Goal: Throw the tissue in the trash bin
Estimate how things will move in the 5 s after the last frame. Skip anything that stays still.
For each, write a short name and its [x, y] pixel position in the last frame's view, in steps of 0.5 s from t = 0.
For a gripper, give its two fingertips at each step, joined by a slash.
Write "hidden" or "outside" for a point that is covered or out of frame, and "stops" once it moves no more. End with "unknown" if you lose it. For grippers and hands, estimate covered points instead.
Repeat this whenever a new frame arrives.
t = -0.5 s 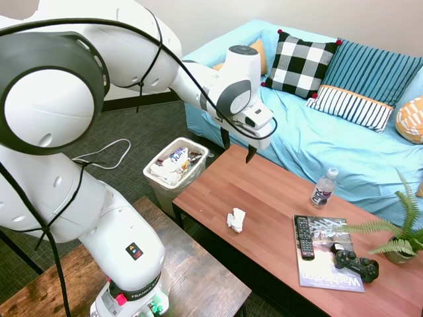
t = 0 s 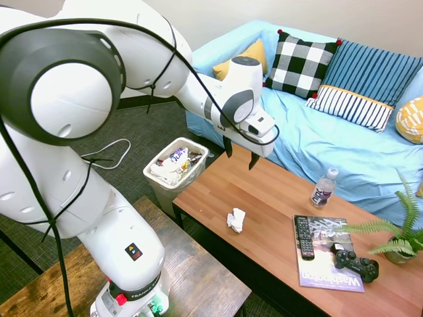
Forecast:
crumpled white tissue: [236, 220] [236, 220] [236, 220] [236, 220] [235, 218] [228, 206] [210, 173] [193, 140] [184, 147] [176, 156] [169, 165]
robot gripper: [229, 157]/[250, 170] [228, 180]/[248, 191] [227, 202]/[246, 213] [226, 220]/[243, 230] [228, 219]/[240, 226] [223, 206]/[232, 212] [207, 172]/[215, 176] [191, 137]/[197, 139] [184, 138]/[191, 140] [178, 142]/[186, 144] [172, 146]/[181, 147]

